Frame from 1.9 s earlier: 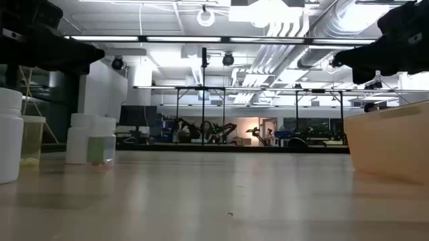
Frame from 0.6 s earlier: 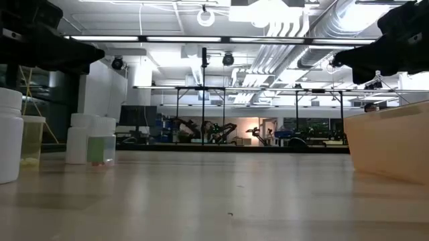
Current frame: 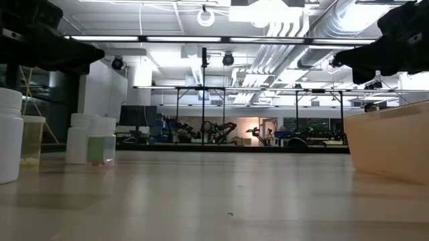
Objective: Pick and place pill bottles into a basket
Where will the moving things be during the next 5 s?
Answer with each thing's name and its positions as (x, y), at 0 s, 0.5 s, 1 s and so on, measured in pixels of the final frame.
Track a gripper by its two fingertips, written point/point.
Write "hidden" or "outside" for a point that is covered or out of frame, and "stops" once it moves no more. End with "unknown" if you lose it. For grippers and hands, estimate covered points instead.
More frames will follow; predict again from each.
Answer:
robot's left gripper: (105, 54)/(94, 49) (105, 54)/(93, 49) (105, 54)/(93, 49) (105, 54)/(94, 49) (105, 54)/(94, 49) (105, 54)/(94, 49) (104, 55)/(93, 47) (110, 40)/(102, 33) (125, 44)/(108, 20) (139, 60)/(121, 33) (122, 99)/(111, 74)

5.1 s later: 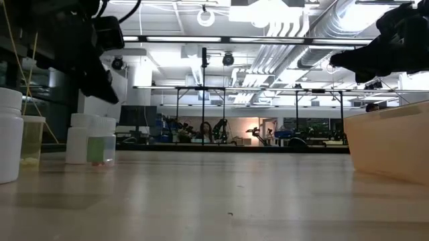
small white pill bottle: (82, 139) (82, 139) (82, 139) (82, 139) (87, 133) (111, 105) (155, 49) (164, 46) (164, 45) (166, 44) (171, 40)
robot's left gripper: (116, 104)/(106, 78) (107, 106)/(82, 89) (100, 119)/(80, 112) (100, 128)/(82, 121) (97, 134)/(82, 130) (125, 97)/(113, 93) (158, 45)/(149, 37) (162, 42)/(155, 34) (163, 42)/(156, 34) (163, 41)/(156, 33) (169, 35)/(164, 27)
robot's right gripper: (331, 61)/(331, 62) (331, 61)/(331, 62) (331, 62)/(331, 62) (331, 63)/(331, 63) (331, 63)/(331, 63) (331, 62)/(331, 63) (331, 54)/(324, 62) (308, 37)/(297, 49) (246, 17)/(239, 29) (189, 23)/(187, 35) (175, 29)/(175, 39)

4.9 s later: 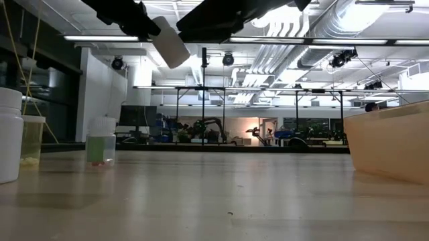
small white pill bottle: (169, 43) (179, 30) (184, 29) (184, 30) (181, 25) (192, 45) (222, 64) (270, 54) (340, 42) (375, 74) (394, 105)
robot's left gripper: (167, 38)/(162, 30) (175, 24)/(170, 16) (180, 26)/(175, 18) (179, 26)/(175, 18) (172, 13)/(167, 4) (165, 18)/(158, 9) (130, 51)/(125, 44) (108, 49)/(101, 39) stops
robot's right gripper: (175, 28)/(175, 38) (174, 30)/(175, 38) (174, 29)/(174, 37) (174, 31)/(175, 37) (174, 29)/(175, 34) (182, 47)/(183, 50) (215, 66)/(216, 70) (264, 52)/(262, 60) (341, 39)/(325, 50) (389, 73)/(366, 84) (408, 117)/(387, 125)

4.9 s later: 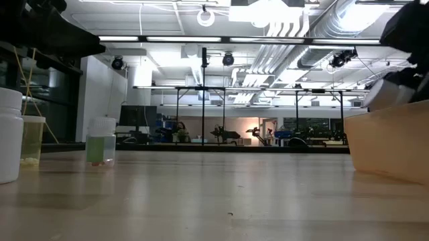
clear pill bottle with green label: (101, 142) (101, 142) (101, 142) (101, 142) (101, 142) (101, 142) (101, 142) (100, 142) (109, 115) (232, 61) (373, 51)
robot's left gripper: (106, 50)/(100, 40) (105, 52)/(99, 42) (105, 52)/(99, 43) (105, 52)/(99, 43) (105, 53)/(99, 44) (105, 55)/(98, 47) (103, 61)/(97, 54) (102, 65)/(95, 58) stops
robot's right gripper: (410, 111)/(388, 120) (416, 121)/(391, 132) (382, 95)/(358, 110) (302, 28)/(290, 41) (250, 55)/(243, 63) (163, 63)/(159, 73) (92, 104)/(97, 111) (88, 126)/(93, 130) (92, 105)/(94, 109) (227, 46)/(222, 54) (373, 51)/(361, 57)

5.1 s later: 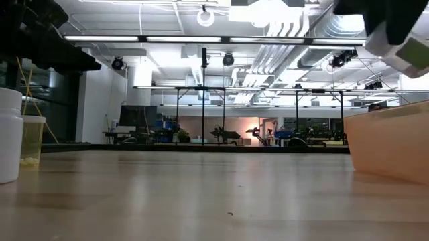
robot's right gripper: (393, 47)/(379, 54) outside outside outside (325, 62)/(301, 70) outside/(126, 7) outside/(67, 22) outside/(1, 78) outside/(0, 92) outside outside

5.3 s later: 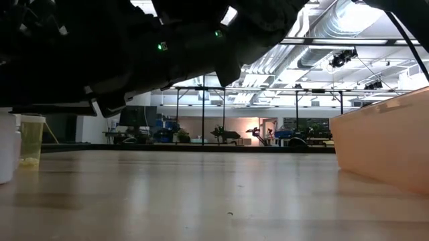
large white pill bottle: (0, 137) (136, 70) (336, 82) (408, 76) hidden hidden hidden hidden hidden hidden hidden
orange plastic basket: (393, 142) (393, 142) (395, 142) (404, 142) stops
robot's left gripper: (101, 69)/(94, 62) (100, 69)/(94, 62) (101, 69)/(94, 61) (101, 69)/(94, 62) (101, 69)/(94, 61) (101, 69)/(94, 61) (100, 69)/(94, 62) (101, 69)/(95, 61) (100, 70)/(94, 62) (107, 50)/(101, 39) (95, 72)/(69, 50)
robot's right gripper: outside (134, 23)/(133, 36) (328, 73)/(314, 79) (407, 64)/(385, 69) outside/(424, 136) outside/(408, 127) (309, 3)/(295, 14) (268, 30)/(261, 39) (289, 28)/(285, 32) (293, 27)/(290, 31) (292, 31)/(289, 34)

